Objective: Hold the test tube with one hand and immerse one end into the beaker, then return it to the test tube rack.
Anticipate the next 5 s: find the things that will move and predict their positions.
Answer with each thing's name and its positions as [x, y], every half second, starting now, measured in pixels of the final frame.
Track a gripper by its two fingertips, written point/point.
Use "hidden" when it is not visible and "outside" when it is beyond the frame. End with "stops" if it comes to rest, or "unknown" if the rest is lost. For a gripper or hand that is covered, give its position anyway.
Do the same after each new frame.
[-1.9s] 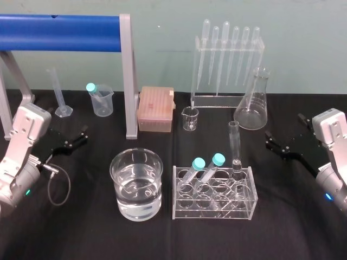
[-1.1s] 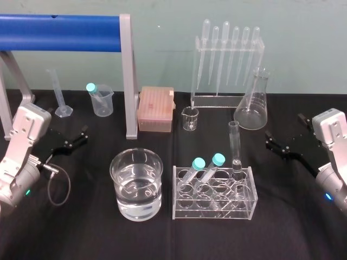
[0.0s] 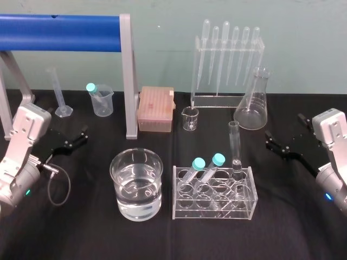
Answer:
robot's right gripper: [266, 131]/[297, 116] [274, 96]/[307, 83] [247, 89]/[272, 67] [229, 122]/[249, 97] [219, 132]/[238, 110] [216, 137]/[235, 115] [216, 140]/[235, 119] [216, 141]/[235, 119] [217, 138]/[234, 120] [222, 133]/[230, 125] [224, 132]/[229, 127]

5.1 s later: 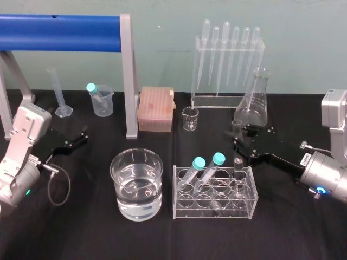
glass test tube: [239, 161] [240, 150] [250, 118] [247, 112] [246, 114] [245, 114] [243, 113] [243, 113] [243, 113] [240, 106] [192, 90]
robot's right gripper: [224, 132]/[229, 127] [229, 119]/[234, 114] [241, 86]/[246, 82] [237, 85]/[242, 80] [238, 84]/[242, 80] [237, 84]/[242, 80] [237, 84]/[242, 80] [237, 84]/[242, 80] [237, 84]/[242, 80] [234, 76]/[239, 71] [181, 57]/[184, 49]

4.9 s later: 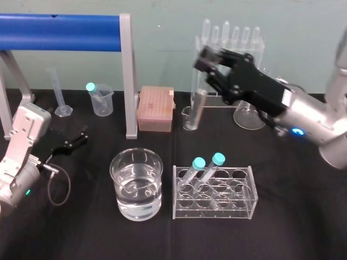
glass test tube: [202, 87] [153, 101] [146, 118] [139, 135] [133, 149] [133, 154] stops
robot's right gripper: [196, 58]/[199, 50] [143, 72]/[145, 63] [128, 91]/[129, 83] [114, 113]/[116, 105] [112, 127]/[114, 119] [112, 134]/[113, 126] stops

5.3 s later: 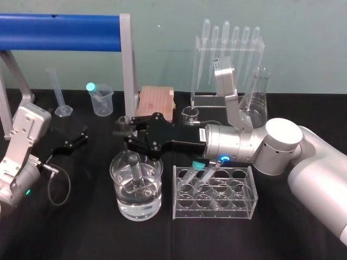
glass test tube: [133, 155] [133, 155] [133, 155] [133, 155] [133, 155] [133, 155] [133, 155] [133, 155] [133, 150] [143, 120] [177, 68]
robot's right gripper: [112, 134]/[114, 127] [112, 134]/[114, 127] [112, 134]/[114, 127] [112, 134]/[114, 127] [112, 134]/[114, 127] [112, 134]/[114, 127] [112, 134]/[114, 127] [112, 134]/[114, 127] [112, 134]/[114, 127] [127, 94]/[129, 86] [169, 34]/[172, 25]

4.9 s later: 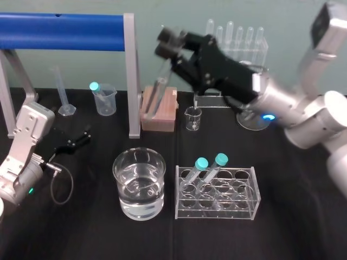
glass test tube: [162, 74] [233, 73] [261, 100] [261, 126] [255, 133] [250, 137] [245, 146] [242, 152] [240, 154] [239, 156] [237, 160]
robot's right gripper: [156, 42]/[158, 33] [235, 35]/[240, 27] [263, 70]/[268, 64] [253, 96]/[257, 91] [247, 105]/[251, 100] [243, 107]/[248, 102] [236, 115]/[240, 110] [230, 124]/[234, 119] [229, 127]/[233, 122] [228, 126]/[233, 121] [223, 130]/[236, 116]

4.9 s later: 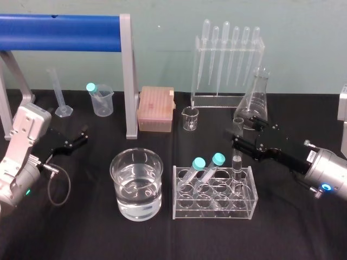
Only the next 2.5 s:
robot's right gripper: [224, 129]/[235, 117] [222, 133]/[238, 115] [229, 97]/[248, 75] [265, 98]/[293, 85] [257, 131]/[282, 123] [258, 131]/[283, 122]

